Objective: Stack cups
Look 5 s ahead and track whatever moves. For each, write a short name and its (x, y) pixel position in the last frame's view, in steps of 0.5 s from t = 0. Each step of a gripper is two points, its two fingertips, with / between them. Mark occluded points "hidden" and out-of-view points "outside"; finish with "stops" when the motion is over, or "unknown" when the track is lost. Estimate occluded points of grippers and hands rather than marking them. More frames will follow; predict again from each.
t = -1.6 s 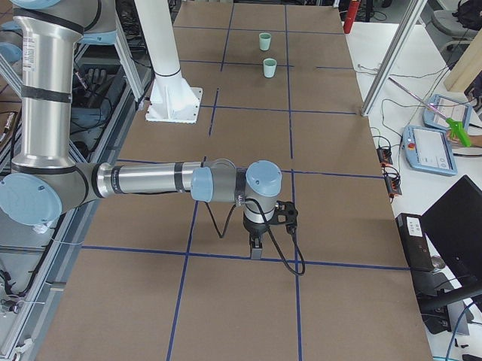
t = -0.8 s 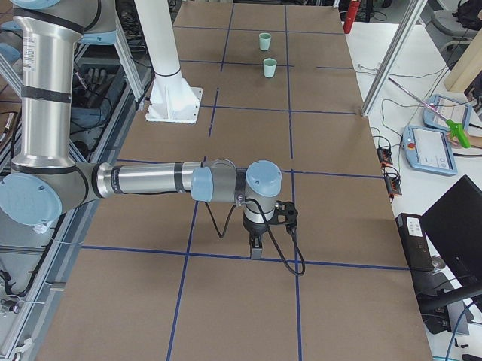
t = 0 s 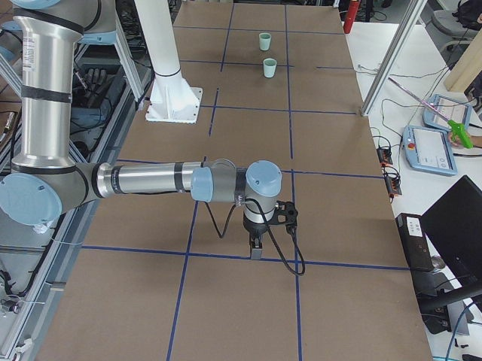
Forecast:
mint green cup: (264, 41) (264, 41) (264, 41) (264, 41) (264, 41) (264, 41) (267, 39) (269, 37) (276, 43) (275, 48) (272, 53)
robot's left gripper: outside outside/(270, 3) (269, 15)/(270, 21) (265, 26)/(266, 32) (264, 31)/(266, 38) (262, 36)/(263, 43) (262, 40)/(262, 43) (265, 37)/(265, 37) (274, 41)/(274, 41) (269, 50)/(269, 50) (268, 52)/(268, 52)

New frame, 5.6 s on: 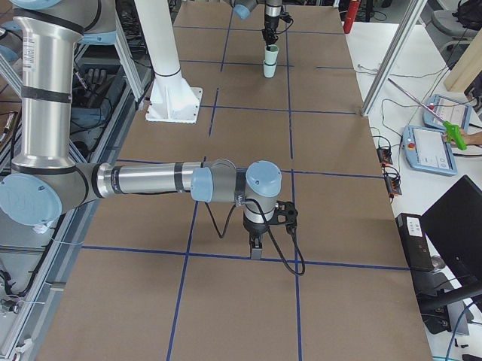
mint green cup: (271, 55) (271, 58) (270, 62) stops
robot's left gripper: (266, 54)/(267, 54) (265, 53)/(268, 55) (263, 48)/(267, 51) (265, 23)/(267, 27) (264, 2)/(264, 6) outside outside stops

